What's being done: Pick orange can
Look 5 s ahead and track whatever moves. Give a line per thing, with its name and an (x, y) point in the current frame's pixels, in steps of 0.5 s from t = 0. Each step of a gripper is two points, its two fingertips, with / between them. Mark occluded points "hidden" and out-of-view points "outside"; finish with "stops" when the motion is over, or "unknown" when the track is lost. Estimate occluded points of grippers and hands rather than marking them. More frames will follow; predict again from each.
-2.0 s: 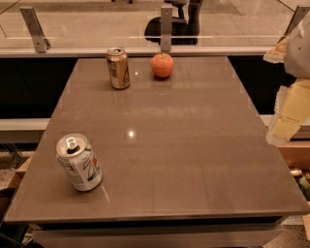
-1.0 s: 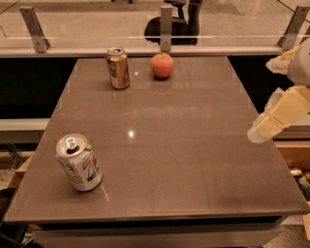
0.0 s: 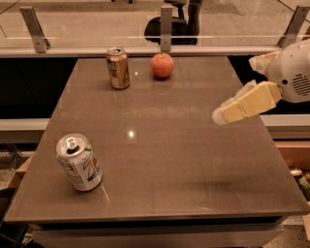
robot gripper: (216, 118)/(251, 62) (217, 119)/(255, 62) (210, 119)/(255, 62) (193, 106)/(242, 52) (175, 97)/(223, 48) (157, 89)/(201, 48) (139, 82)/(178, 47) (119, 82)/(163, 53) (103, 80)/(154, 57) (101, 76)/(153, 56) (102, 73)/(153, 54)

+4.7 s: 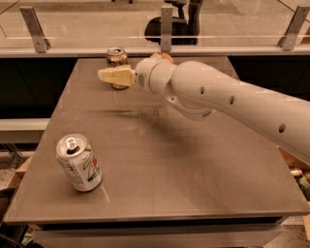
orange can: (118, 68) (118, 68) (118, 68) (118, 68) (120, 65) (122, 62) (121, 62) (120, 63) (119, 60) (118, 53) (117, 38)
robot gripper: (100, 75)/(153, 56) (102, 71)/(152, 53) (104, 68)/(152, 49) (105, 63)/(146, 46) (107, 60)/(138, 49) (109, 60)/(132, 52) (109, 59)/(131, 52) (108, 60)/(130, 53) (106, 57)/(129, 49) (104, 50)/(129, 40) (102, 36)/(127, 23)

